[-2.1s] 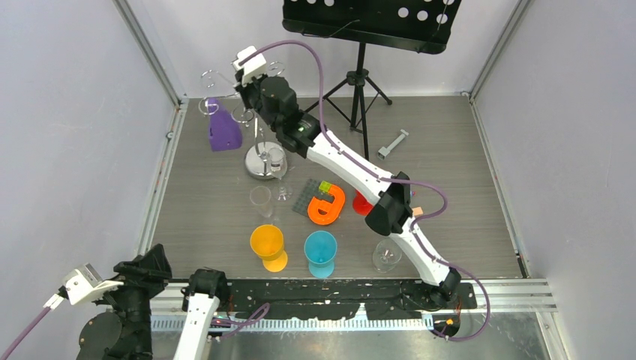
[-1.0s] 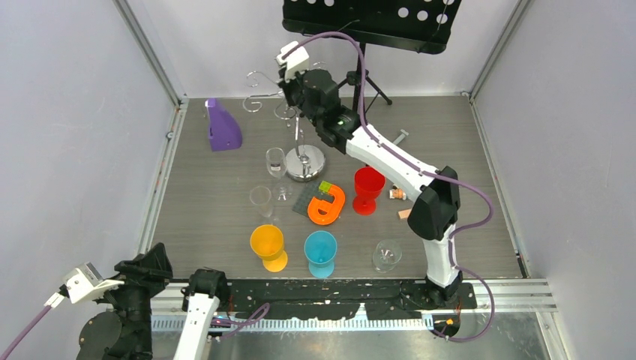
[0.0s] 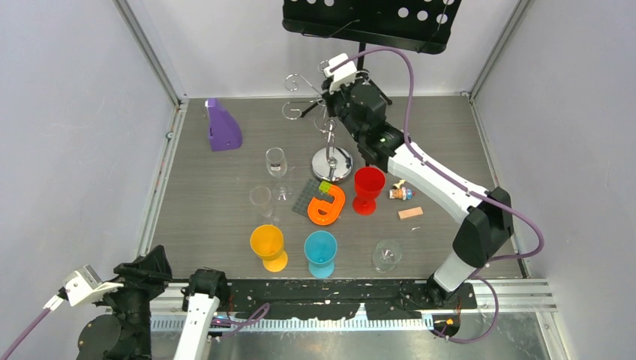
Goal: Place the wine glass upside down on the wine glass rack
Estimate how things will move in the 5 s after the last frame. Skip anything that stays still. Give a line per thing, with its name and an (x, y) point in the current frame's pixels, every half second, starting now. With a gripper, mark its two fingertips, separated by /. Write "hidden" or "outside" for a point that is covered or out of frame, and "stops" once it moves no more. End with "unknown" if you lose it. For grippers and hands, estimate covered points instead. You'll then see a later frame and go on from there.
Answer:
chrome wire wine glass rack: (331, 123) (342, 132) (340, 139) (332, 151) (329, 160) (327, 168) stops
orange letter-shaped toy: (326, 205) (325, 208) (321, 214) (314, 228) (310, 237) (303, 245) stops
grey baseplate with green brick: (312, 198) (311, 200) (308, 206) (301, 219) (299, 225) (296, 230) stops
robot's left gripper: (143, 255)/(158, 244) (145, 255)/(159, 244) (146, 254)/(161, 244) (147, 255)/(162, 244) (148, 255)/(162, 244) (148, 255)/(163, 244) (150, 254)/(164, 244) (153, 253)/(166, 243) (173, 243)/(193, 232) (216, 235)/(235, 225) (225, 232)/(242, 223)
robot's right gripper: (326, 84)/(327, 84) (340, 96)/(341, 95) (336, 105)/(337, 105) (327, 119)/(328, 118) (325, 130)/(326, 130) (322, 139)/(323, 139) (324, 141)/(325, 140) (323, 131)/(335, 124) (367, 119)/(387, 112) (402, 153)/(422, 148) (397, 164)/(417, 160)

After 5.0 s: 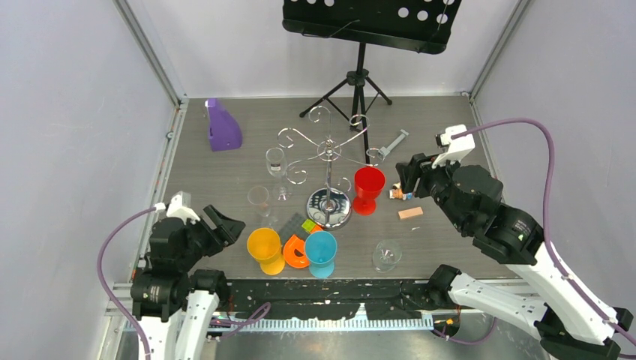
yellow plastic wine glass: (266, 250) (266, 250) (266, 250) (266, 250) (264, 251) (264, 252) (267, 249) (270, 240) (283, 231) (304, 219) (321, 211)
robot's left gripper: (225, 233)/(243, 223) (240, 233)/(258, 228) (243, 237)/(258, 234) (246, 241)/(256, 240) (243, 243)/(245, 243) (245, 245)/(246, 245) (247, 238)/(248, 238) (244, 229)/(245, 229) (254, 218)/(255, 218) (274, 200)/(274, 201) (299, 193)/(300, 194)
robot's right gripper: (397, 164)/(417, 160) (395, 167)/(415, 163) (395, 169)/(414, 165) (399, 172)/(418, 167) (398, 173)/(417, 168) (396, 174)/(415, 168) (394, 179)/(412, 172) (389, 182)/(406, 174) (370, 193)/(387, 182) (363, 204)/(378, 193) (363, 214)/(376, 206)

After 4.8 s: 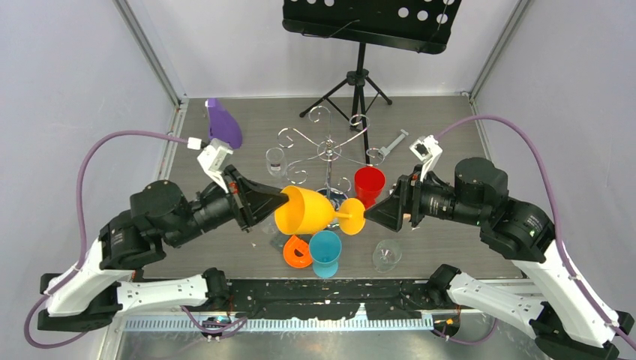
yellow plastic wine glass: (315, 212) (329, 210) (336, 212) (368, 224) (372, 231) (352, 237) (336, 242) (325, 237) (274, 225) (256, 205) (262, 204)
robot's left gripper: (289, 195)/(290, 196) (303, 192)/(304, 192) (293, 190)/(301, 199) (283, 192)/(294, 206) (296, 193)/(309, 206) (325, 196)/(338, 213) (338, 199)/(349, 218) (346, 209)/(347, 210) (257, 194)/(258, 195) (268, 183)/(269, 184) (269, 178)/(270, 179)
robot's right gripper: (364, 212)/(377, 203) (365, 218)/(372, 213) (376, 208)/(376, 208) (406, 199)/(406, 198) (408, 193)/(409, 191) (377, 195)/(377, 194) (356, 193)/(356, 192) (349, 189)/(349, 188) (355, 165)/(366, 144) (319, 157)/(334, 141) (322, 154)/(337, 139)

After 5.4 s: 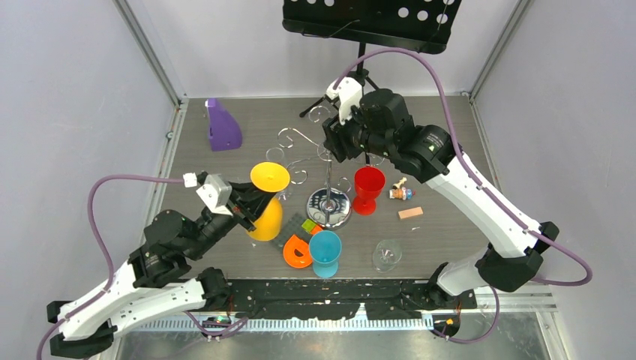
yellow plastic wine glass: (266, 204) (284, 204) (289, 204) (296, 207) (301, 205) (302, 197) (301, 191) (300, 186) (298, 184) (296, 182) (300, 187)
robot's left gripper: (279, 184)/(280, 185) (296, 187)/(297, 188) (303, 183)/(304, 184) (306, 193)/(307, 194) (312, 189)/(313, 190) (309, 179)/(310, 180) (307, 172)/(308, 173) (302, 167)/(304, 168) (302, 162)/(304, 163) (297, 162)/(299, 162) (269, 154)/(271, 154)
robot's right gripper: (327, 144)/(340, 133) (326, 142)/(328, 140) (326, 141)/(328, 140) (327, 140)/(328, 139) (326, 140)/(328, 139) (325, 139)/(327, 138) (325, 137)/(326, 136) (324, 136)/(325, 135) (323, 135)/(324, 134) (321, 135)/(323, 134) (328, 137)/(329, 136)

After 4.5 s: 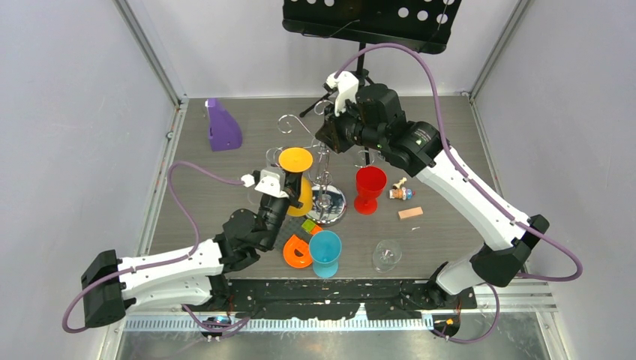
yellow plastic wine glass: (296, 182) (300, 188) (304, 193) (308, 199) (308, 196) (306, 189) (305, 181) (306, 178) (308, 174) (305, 173) (302, 174)
robot's left gripper: (297, 162)/(298, 162) (269, 154)/(270, 154) (276, 160)/(278, 160) (307, 183)/(308, 184) (316, 180)/(317, 181) (309, 172)/(310, 173) (308, 165)/(310, 166) (311, 158)/(313, 159) (310, 156)/(313, 157) (307, 156)/(309, 157) (300, 151)/(304, 152)
robot's right gripper: (321, 135)/(322, 134) (328, 137)/(329, 136) (328, 137)/(329, 136) (328, 137)/(329, 136) (327, 136)/(328, 135) (327, 136)/(328, 135) (328, 134)/(329, 133) (332, 130)/(333, 129) stops

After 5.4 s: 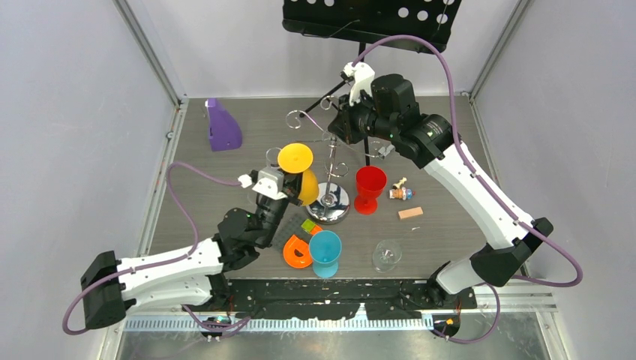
yellow plastic wine glass: (299, 175) (295, 187) (292, 198) (284, 203) (275, 194) (279, 180) (285, 173) (292, 171) stops
robot's left gripper: (300, 158)/(302, 158) (299, 173)/(300, 174) (298, 185)/(299, 186) (295, 193)/(296, 194) (279, 178)/(280, 179) (293, 166)/(295, 167) (299, 160)/(300, 161) (307, 157)/(308, 159) (295, 157)/(304, 168) stops
robot's right gripper: (331, 129)/(332, 129) (325, 139)/(333, 134) (325, 146)/(343, 135) (339, 138)/(359, 125) (326, 155)/(335, 149) (319, 148)/(322, 149) (312, 145)/(314, 148) (310, 150)/(310, 151) (305, 153)/(305, 154) stops

